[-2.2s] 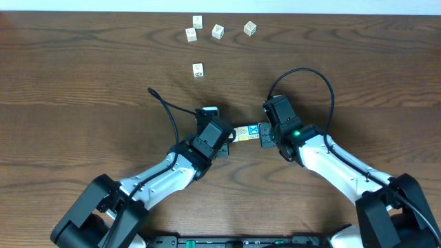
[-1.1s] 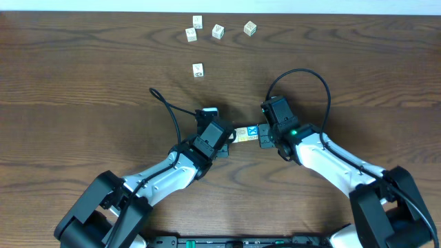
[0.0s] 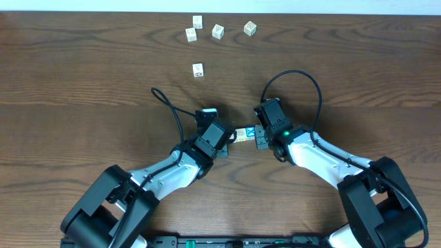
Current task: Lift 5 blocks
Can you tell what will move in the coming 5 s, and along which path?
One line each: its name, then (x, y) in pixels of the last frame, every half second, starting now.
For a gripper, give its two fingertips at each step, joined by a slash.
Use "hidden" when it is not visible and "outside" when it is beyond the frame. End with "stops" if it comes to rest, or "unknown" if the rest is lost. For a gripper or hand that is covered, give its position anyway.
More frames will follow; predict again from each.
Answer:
white block with red drawing: (220, 137) (221, 137) (221, 137) (222, 138) (222, 138) (223, 139) (223, 140) (221, 141) (217, 142) (216, 143) (213, 142)
white block with faint drawing: (231, 136) (231, 136) (231, 136) (232, 136) (232, 137) (233, 138) (233, 139) (231, 140) (226, 142) (225, 142) (223, 142)
white block with circle drawing: (240, 134) (241, 134) (241, 134) (242, 135) (242, 136) (243, 137) (243, 138) (241, 139) (236, 140) (235, 141) (232, 141)
block with blue X: (250, 133) (251, 133) (251, 133) (251, 133) (252, 134) (252, 135) (252, 137) (251, 138) (246, 139) stops
white picture block: (260, 132) (260, 132) (260, 132) (261, 132) (261, 133) (262, 134) (262, 135) (260, 136) (256, 138) stops
robot's left gripper: (217, 135)/(218, 135) (217, 136)/(218, 136) (217, 137)/(218, 137) (217, 137)/(218, 137) (218, 137)/(219, 137) (218, 139)/(219, 139) (215, 140)/(219, 140) (214, 142)/(215, 142) (207, 144)/(208, 144) stops
robot's right gripper: (265, 132)/(265, 132) (265, 132)/(265, 132) (266, 132)/(266, 132) (267, 134)/(267, 134) (268, 134)/(268, 134) (269, 136)/(269, 136) (270, 137)/(270, 137) (267, 138)/(267, 138) (261, 141)/(261, 141) stops

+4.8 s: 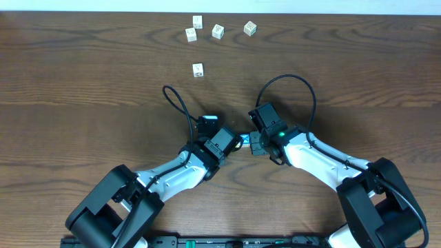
white block with red drawing: (216, 143) (209, 141) (207, 139) (208, 139) (209, 140) (210, 141) (211, 141) (212, 141) (212, 141) (212, 141) (216, 141)
robot's left gripper: (206, 144)/(207, 144) (200, 142)/(201, 142) (198, 137)/(199, 137) (200, 135)/(201, 135) (201, 138)/(202, 138) (202, 140)/(203, 140) (201, 140)/(204, 140) (203, 140)/(204, 140) (203, 140)/(204, 140) (204, 140)/(205, 140) (208, 141)/(209, 141)
robot's right gripper: (261, 141)/(261, 141) (256, 144)/(256, 144) (254, 146)/(254, 146) (255, 145)/(255, 145) (256, 145)/(256, 145) (257, 144)/(257, 144) (258, 144)/(258, 144) (258, 143)/(258, 143) (259, 144)/(259, 144) (259, 143)/(272, 141) (266, 146)/(283, 144)

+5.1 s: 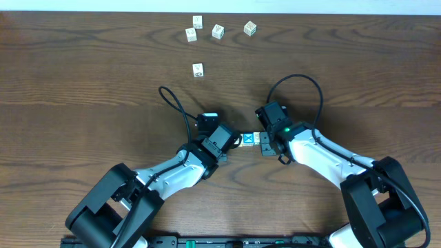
robot's left gripper: (210, 141)/(211, 141) (212, 142)/(215, 142) (212, 142)/(217, 142) (206, 142)/(207, 142) (158, 98)/(161, 98) (55, 134)/(85, 126) (46, 141)/(86, 129) (49, 142)/(90, 130) (74, 118)/(115, 113) (92, 134)/(125, 130) (104, 143)/(134, 139)
robot's right gripper: (268, 145)/(285, 143) (275, 138)/(297, 138) (284, 87)/(314, 86) (317, 57)/(318, 57) (313, 56)/(323, 56) (300, 52)/(336, 53) (300, 58)/(336, 58) stops

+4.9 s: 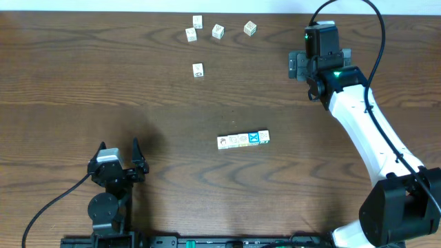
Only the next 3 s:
robot's right gripper: (300, 59)/(336, 59) (300, 59)/(336, 59) (291, 64)/(333, 59) (343, 112)/(384, 116) (329, 136)/(363, 141) (326, 139)/(359, 144) (326, 139)/(359, 144)

